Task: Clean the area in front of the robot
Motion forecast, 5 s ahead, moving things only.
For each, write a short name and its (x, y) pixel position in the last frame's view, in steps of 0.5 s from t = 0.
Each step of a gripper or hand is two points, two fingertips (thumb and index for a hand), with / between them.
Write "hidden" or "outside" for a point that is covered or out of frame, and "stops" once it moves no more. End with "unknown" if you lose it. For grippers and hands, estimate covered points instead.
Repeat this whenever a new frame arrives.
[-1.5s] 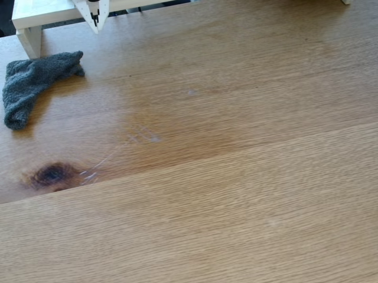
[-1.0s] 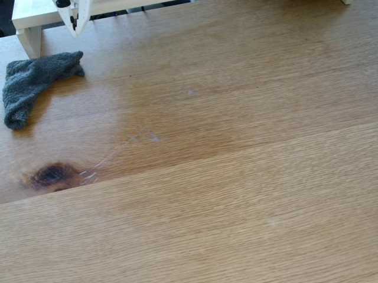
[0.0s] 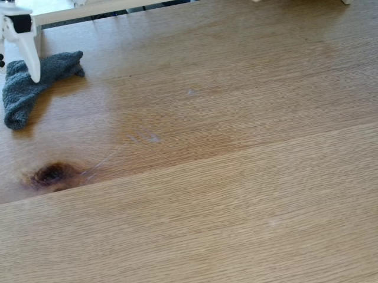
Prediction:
dark grey cloth: (37, 82) (43, 83) (48, 84) (130, 58) (171, 56) (172, 76) (180, 87) (206, 72) (200, 81) (151, 108) (165, 100)
white robot gripper: (6, 72)/(37, 82) (17, 74)/(40, 82) (28, 77)/(43, 83) (111, 53)/(125, 49) (152, 54)/(166, 46) (153, 76)/(167, 69) (161, 89)/(175, 82) (191, 75)/(201, 64) (184, 87)/(195, 75) (129, 106)/(145, 101) (144, 99)/(159, 87)

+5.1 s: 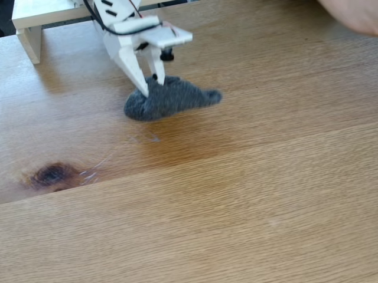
dark grey cloth: (167, 98) (141, 112) (114, 125) (158, 110) (140, 131) (106, 153) (78, 172) (95, 169) (136, 154) (28, 108) (22, 62)
white robot gripper: (147, 97)/(162, 84) (118, 112)/(133, 104) (89, 127)/(105, 124) (139, 107)/(153, 99) (120, 131)/(135, 124) (83, 153)/(99, 150) (52, 172)/(69, 172) (73, 168)/(90, 167) (117, 155)/(133, 151) (4, 101)/(18, 108) (0, 55)/(12, 61)
human hand: outside outside outside outside outside outside (363, 39)/(377, 47) outside (361, 21)/(377, 31) outside outside

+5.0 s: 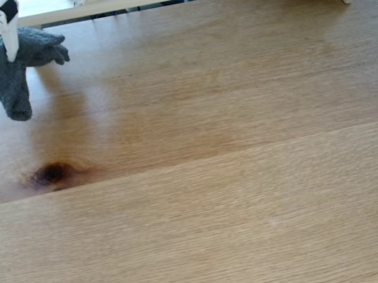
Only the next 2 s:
dark grey cloth: (22, 62) (32, 71) (41, 80) stops
white robot gripper: (0, 55)/(12, 61) (47, 52)/(54, 55) (94, 49)/(97, 48) (112, 41)/(115, 39) (116, 33)/(119, 32)

